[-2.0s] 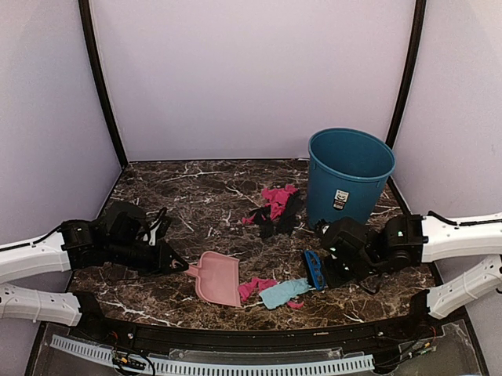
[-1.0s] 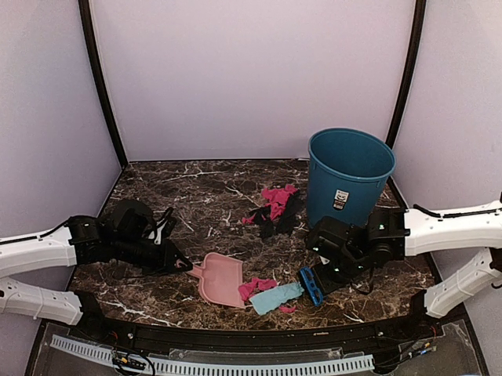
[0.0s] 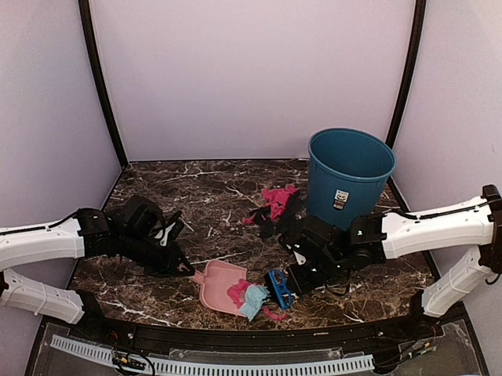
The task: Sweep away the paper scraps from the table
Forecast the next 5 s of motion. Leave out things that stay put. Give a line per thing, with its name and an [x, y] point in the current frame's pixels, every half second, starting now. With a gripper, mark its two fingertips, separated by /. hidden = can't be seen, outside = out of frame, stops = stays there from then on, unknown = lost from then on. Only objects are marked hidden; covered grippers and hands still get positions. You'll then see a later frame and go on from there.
pink dustpan: [223, 287] [223, 291] [224, 295] [226, 293] [228, 291] [231, 288] [231, 278] [232, 267] [237, 245] [248, 218] [263, 193]
blue hand brush: [283, 287] [270, 286] [263, 282] [268, 276] [273, 271] [278, 265] [287, 253] [297, 243] [311, 250] [318, 252] [320, 253]
light blue paper scrap: [253, 300] [239, 300] [231, 299] [232, 297] [234, 296] [235, 294] [237, 283] [239, 271] [245, 248] [259, 222] [278, 200]
long pink paper scrap: [246, 297] [232, 298] [224, 298] [225, 295] [227, 292] [229, 288] [230, 278] [231, 266] [236, 244] [247, 218] [265, 197]
robot's left gripper: [189, 274]/[193, 273] [189, 278]/[193, 277] [190, 283]/[193, 283] [190, 287]/[193, 286] [194, 284]/[197, 282] [194, 279]/[197, 278] [196, 272]/[198, 270] [195, 263]/[197, 261] [199, 244]/[200, 242] [207, 216]/[209, 213] [221, 189]/[223, 186]
robot's right gripper: [289, 286]/[290, 285] [277, 283]/[279, 283] [271, 279]/[272, 278] [270, 278]/[271, 277] [274, 276]/[275, 275] [286, 263]/[287, 263] [295, 248]/[296, 248] [307, 242]/[308, 242] [321, 249]/[322, 249] [326, 251]/[328, 251] [329, 255]/[330, 254]

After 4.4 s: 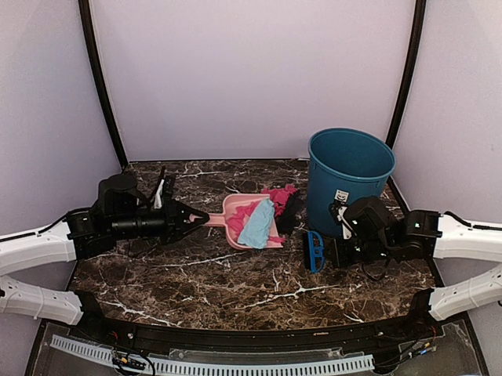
pink dustpan: [246, 221] [261, 196] [276, 171] [289, 147] [305, 129] [325, 128] [327, 127] [331, 129] [339, 125] [302, 105] [255, 118]
blue hand brush: [318, 251] [320, 252] [322, 253] [322, 254] [322, 254] [322, 253] [320, 253] [319, 252] [317, 251] [311, 250] [305, 249]
light blue paper scrap: [256, 224] [276, 203] [295, 181] [314, 159] [335, 151] [351, 167] hidden hidden hidden hidden hidden
long pink paper scrap: [246, 220] [263, 199] [280, 178] [294, 155] [312, 138] [333, 137] [333, 140] [337, 150] hidden hidden hidden
robot's left gripper: [206, 220]/[208, 218] [218, 192]/[220, 189] [234, 168]/[236, 165] [241, 145]/[243, 142] [265, 124]/[266, 120] [290, 132]/[292, 129] [290, 123]/[292, 122] [303, 127]/[306, 128] [312, 121]/[315, 124] [277, 105]/[280, 107] [223, 126]/[227, 127]

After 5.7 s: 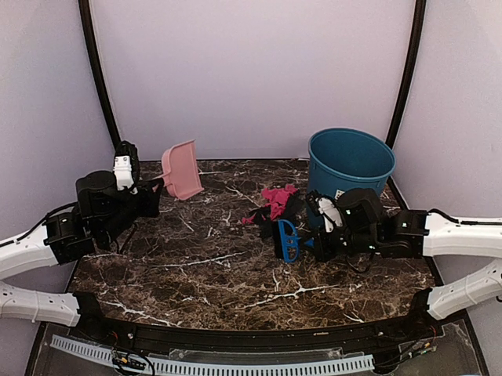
pink dustpan: [180, 170] [181, 204] [187, 226] [187, 238] [187, 241] [187, 244] [188, 253] [189, 254] [190, 251] [194, 251] [201, 253]
blue hand brush: [290, 240] [281, 222] [275, 203] [270, 188] [261, 200] [250, 219] [272, 215] [285, 223] [295, 237] [291, 246] [278, 251]
wide pink paper scrap: [278, 194] [278, 194] [278, 194] hidden hidden [268, 200] stops
crumpled pink paper scrap: [276, 208] [276, 208] [276, 209] [275, 210] hidden [250, 241] [244, 237] stops
small pink paper scrap: [249, 219] [249, 219] [249, 219] [249, 219] [244, 225] [233, 263] stops
crumpled black paper scrap: [271, 227] [271, 227] [271, 227] [271, 227] [269, 231] [253, 262] [254, 263] [254, 263] [254, 263] [253, 263] [250, 263]
small black paper scrap: [261, 215] [261, 215] [261, 215] [261, 215] [254, 218] [236, 248] [231, 247] stops
long black paper scrap: [291, 210] [291, 210] [291, 211] [289, 214] [284, 218] [273, 230] [270, 230] stops
robot's left gripper: [158, 181]/[162, 181] [156, 210]/[159, 209] [158, 229]/[161, 228] [160, 238]/[163, 237] [160, 241]/[163, 239] [158, 244]/[162, 242] [158, 251]/[161, 250] [162, 242]/[165, 241] [162, 239]/[165, 238] [164, 241]/[167, 239] [170, 245]/[173, 243]
robot's right gripper: [301, 241]/[302, 241] [292, 223]/[293, 223] [279, 203]/[281, 203] [275, 195]/[277, 194] [266, 208]/[267, 208] [258, 216]/[259, 215] [277, 210]/[279, 209] [295, 228]/[296, 228] [306, 236]/[308, 236] [298, 252]/[299, 252] [283, 254]/[284, 253]

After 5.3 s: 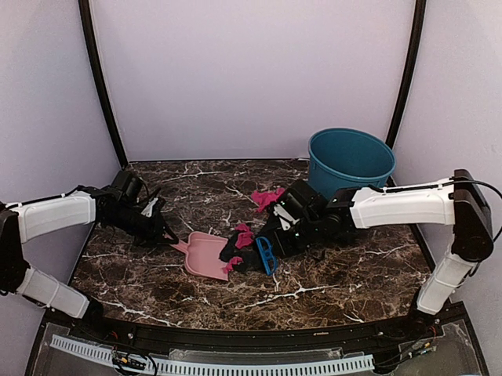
pink dustpan: [206, 255] [210, 260] [214, 266] [215, 269] [215, 271] [214, 272] [215, 273] [216, 273] [218, 270] [221, 260] [224, 242]
blue hand brush: [270, 253] [257, 254] [247, 256] [252, 253] [259, 249] [272, 251] [277, 250] [279, 250] [288, 250] [297, 247] [301, 244]
crumpled pink paper scrap: [243, 236] [245, 246] [246, 255] [254, 255] [261, 256] [263, 258] [264, 259] [265, 259] [266, 257] stops
small pink paper scrap: [232, 264] [225, 268] [219, 273] [220, 274] [220, 275] [220, 275] [221, 275] [222, 276] [226, 273] [229, 267] hidden
crumpled black paper scrap: [248, 262] [239, 269] [232, 275] [236, 278] [238, 281] [238, 282] [239, 282] [240, 282] [243, 279] [247, 271] [250, 268]
small black paper scrap: [230, 248] [226, 252] [224, 256] [231, 257] [239, 256] [244, 250] [246, 248] stops
long black paper scrap: [269, 230] [269, 236] [270, 242] [274, 247] [277, 249] [275, 245] [274, 244] [275, 242] [277, 240] stops
robot's left gripper: [174, 244]/[177, 242] [176, 246]/[179, 244] [182, 254]/[184, 253] [182, 261]/[184, 259] [181, 262]/[184, 260] [180, 264]/[183, 262] [180, 265]/[182, 263] [181, 266]/[184, 264] [182, 265]/[184, 263] [183, 256]/[185, 254] [186, 237]/[187, 234]
robot's right gripper: [275, 252]/[276, 251] [261, 250]/[262, 250] [253, 254]/[254, 253] [249, 256]/[250, 255] [271, 238]/[272, 238] [286, 247]/[288, 247] [281, 245]/[282, 245] [288, 250]/[289, 249] [298, 246]/[299, 246] [308, 245]/[310, 245] [312, 241]/[313, 241]

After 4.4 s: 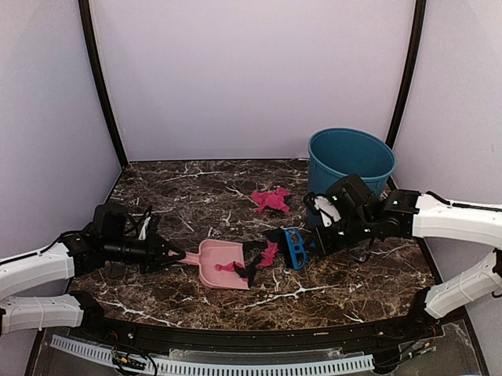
pink dustpan: [220, 263] [224, 245] [219, 241] [203, 255] [201, 263] [209, 263] [214, 263] [218, 263] [223, 264] [228, 265] [230, 265]
blue hand brush: [296, 248] [301, 245] [304, 243] [305, 246] [305, 243] [305, 231] [297, 232] [286, 240] [276, 242] [266, 244] [260, 249]
crumpled pink paper scrap: [267, 255] [267, 254] [269, 252] [269, 252] [269, 252] [269, 252] [268, 253] [266, 254] [258, 258] [251, 262] [247, 264]
small pink paper scrap: [229, 267] hidden [274, 269] [273, 271] [272, 272] [272, 272] [272, 272] [271, 272] [271, 274] [271, 276] [277, 275]
long black paper scrap: [278, 239] [279, 239] [279, 240] [280, 240] [281, 240] [281, 238] [275, 237] [267, 237] [258, 237] [250, 237] [242, 240]
robot's left gripper: [183, 258]/[184, 256] [185, 240]/[187, 237] [182, 235]/[184, 233] [167, 251]/[170, 248] [166, 257]/[169, 255] [176, 254]/[179, 252] [181, 254]/[183, 252] [184, 255]/[187, 253] [188, 255]/[190, 253] [194, 257]/[196, 255] [196, 256]/[198, 254]
robot's right gripper: [306, 246]/[307, 245] [311, 241]/[312, 241] [314, 241]/[315, 241] [314, 246]/[316, 246] [312, 243]/[313, 243] [309, 228]/[310, 227] [306, 231]/[308, 230] [288, 239]/[289, 238] [275, 242]/[277, 241] [270, 243]/[272, 243] [266, 247]/[267, 247]

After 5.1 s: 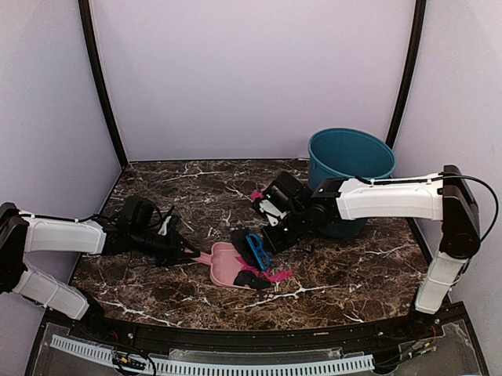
pink dustpan: [230, 265] [232, 263] [234, 259] [236, 248] [238, 238] [238, 232] [240, 217] [243, 204] [252, 186] [267, 164] [279, 144]
blue hand brush: [259, 250] [253, 251] [253, 245] [253, 227] [257, 208] [269, 191] [288, 190] [304, 201] [312, 217] [312, 238] [312, 256]
crumpled pink paper scrap: [246, 265] [237, 267] [237, 264] [237, 253] [237, 242] [236, 236] [239, 222] [241, 210] [251, 193] [266, 172] [279, 153]
crumpled black paper scrap: [251, 280] [253, 280] [253, 273] [255, 262] [257, 252] [259, 246] [263, 232] [266, 220] [277, 201] [292, 178] [306, 157]
small black paper scrap: [245, 249] [239, 250] [238, 246] [235, 235] [235, 224] [248, 217] [260, 214] [249, 229] [245, 234] stops
long black paper scrap: [241, 240] [234, 242] [233, 238] [231, 226] [231, 215] [244, 210] [258, 203] [260, 221] [260, 228] stops
robot's left gripper: [196, 257]/[199, 254] [199, 256]/[201, 253] [201, 251]/[202, 248] [202, 242]/[203, 239] [202, 234]/[203, 231] [202, 230]/[203, 227] [204, 216]/[204, 213] [204, 207]/[205, 204] [205, 186]/[206, 182] [216, 168]/[217, 164] [245, 146]/[245, 142]
robot's right gripper: [265, 248]/[266, 248] [260, 249]/[262, 249] [260, 243]/[261, 242] [259, 229]/[260, 228] [266, 205]/[267, 205] [280, 186]/[282, 186] [302, 188]/[303, 188] [314, 201]/[316, 200] [328, 226]/[329, 226] [326, 248]/[327, 248] [323, 254]/[324, 254]

